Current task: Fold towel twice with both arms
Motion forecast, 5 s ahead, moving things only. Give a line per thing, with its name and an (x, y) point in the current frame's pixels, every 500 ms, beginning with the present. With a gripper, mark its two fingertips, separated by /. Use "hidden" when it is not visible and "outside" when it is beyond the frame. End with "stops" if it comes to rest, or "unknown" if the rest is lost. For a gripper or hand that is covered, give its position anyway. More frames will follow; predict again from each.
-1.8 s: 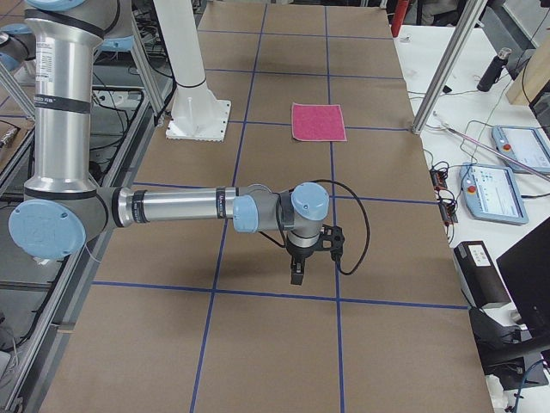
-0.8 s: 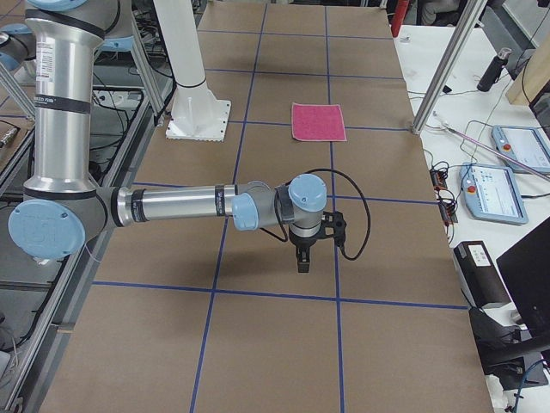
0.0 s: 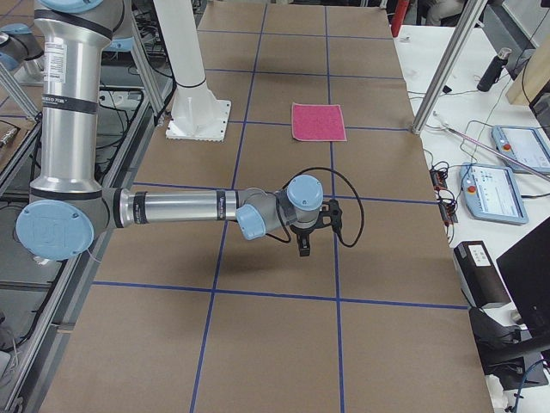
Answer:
robot's left gripper: outside outside outside (327, 15)/(326, 17) (316, 48)/(321, 51) (304, 67)/(312, 71) (299, 75)/(308, 79) stops
robot's right gripper: (300, 223)/(303, 249) (298, 227)/(301, 253) (304, 217)/(308, 243) (318, 183)/(318, 206) (319, 143)/(315, 163) (308, 128)/(301, 145) (301, 129)/(292, 144) (299, 133)/(291, 144) stops

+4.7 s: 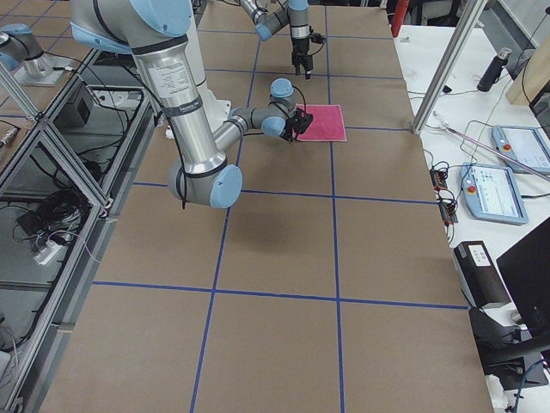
robot's left gripper: (298, 75)/(307, 79) (298, 75)/(307, 79) (298, 75)/(307, 79) (298, 75)/(307, 79) (298, 75)/(307, 79) (295, 82)/(303, 86) (285, 93)/(292, 99) (284, 96)/(291, 102) (284, 100)/(290, 104) stops

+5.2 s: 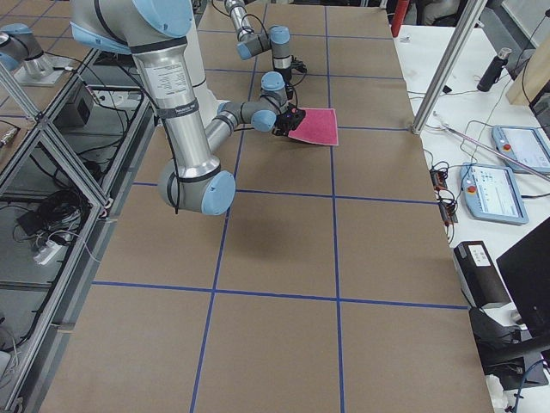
pink and grey towel: (312, 126) (312, 126) (312, 126) (312, 126) (311, 126) (309, 126) (302, 127) (297, 127) stops
robot's left gripper: (284, 104)/(288, 106) (284, 104)/(287, 107) (284, 105)/(287, 107) (285, 105)/(287, 107) (286, 106)/(286, 106) (285, 105)/(285, 105) (276, 103)/(276, 103) (267, 100)/(267, 100) (267, 100)/(267, 100) (282, 99)/(282, 99) (296, 99)/(297, 99)
robot's right gripper: (286, 135)/(286, 135) (286, 135)/(286, 135) (286, 135)/(286, 135) (286, 135)/(286, 135) (286, 135)/(286, 135) (283, 134)/(283, 134) (274, 131)/(274, 131) (266, 130)/(266, 130) (264, 127)/(264, 127) (280, 129)/(280, 129) (290, 132)/(290, 132)

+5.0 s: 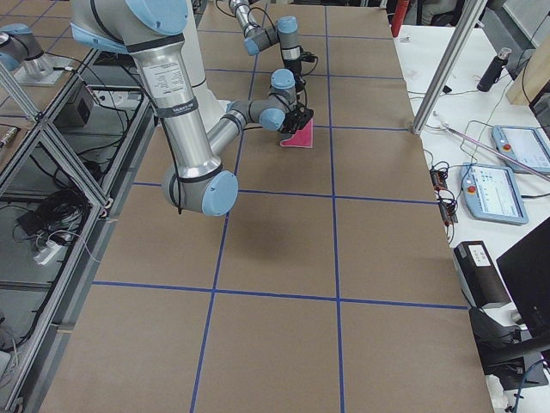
robot's left gripper: (297, 99)/(297, 99) (303, 102)/(303, 102) (305, 103)/(306, 103) (307, 104)/(307, 104) (308, 105)/(308, 105) (308, 105)/(308, 105) (308, 105)/(308, 105) (306, 105)/(310, 106) (307, 103)/(313, 105) (307, 101)/(314, 103) (308, 98)/(317, 100)
robot's right gripper: (291, 132)/(291, 132) (296, 135)/(296, 135) (300, 136)/(300, 136) (302, 137)/(302, 137) (304, 137)/(304, 137) (304, 138)/(304, 138) (305, 138)/(305, 138) (307, 136)/(304, 141) (309, 134)/(303, 140) (305, 133)/(296, 138) (297, 132)/(285, 140)

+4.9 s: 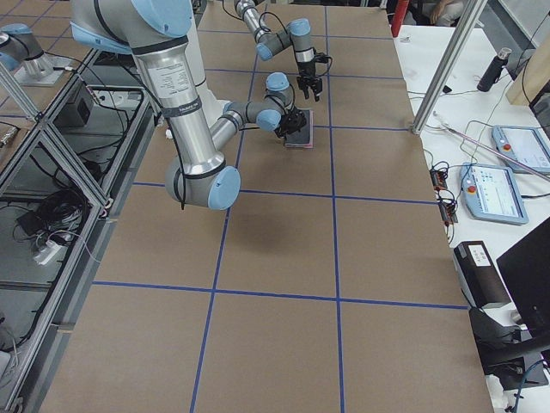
pink and grey towel: (299, 127) (299, 127) (299, 127) (299, 127) (299, 128) (298, 128) (297, 128) (278, 130) (267, 131) stops
robot's left gripper: (307, 99)/(317, 101) (308, 98)/(317, 100) (308, 99)/(317, 101) (307, 99)/(317, 101) (307, 99)/(317, 101) (307, 99)/(317, 101) (307, 98)/(317, 100) (307, 97)/(316, 98) (304, 97)/(313, 99) (289, 105)/(297, 108) (279, 110)/(285, 114)
robot's right gripper: (298, 131)/(286, 139) (294, 136)/(283, 142) (294, 138)/(283, 144) (293, 139)/(282, 145) (290, 142)/(284, 145) (287, 142)/(286, 142) (277, 138)/(277, 138) (250, 127)/(250, 127) (253, 122)/(244, 126) (287, 117)/(271, 128) (303, 120)/(286, 132)

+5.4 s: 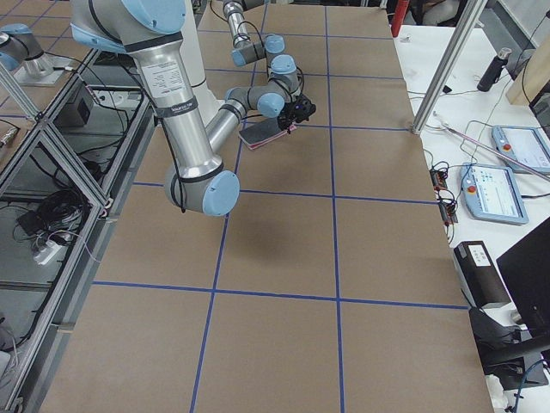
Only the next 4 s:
pink and grey towel: (267, 131) (273, 129) (278, 127) (284, 125) (296, 125) (298, 125) (298, 125) (295, 122) (291, 120)
robot's left gripper: (277, 113)/(282, 116) (281, 113)/(281, 113) (284, 112)/(284, 112) (302, 107)/(302, 108) (321, 111)/(321, 112) (325, 104)/(332, 107) (302, 102)/(312, 104) (279, 107)/(288, 110) (270, 114)/(276, 117)
robot's right gripper: (306, 121)/(290, 132) (307, 122)/(291, 133) (308, 124)/(291, 136) (310, 125)/(293, 137) (311, 127)/(294, 139) (312, 126)/(296, 138) (318, 131)/(303, 144) (318, 142)/(304, 155) (318, 145)/(304, 159)

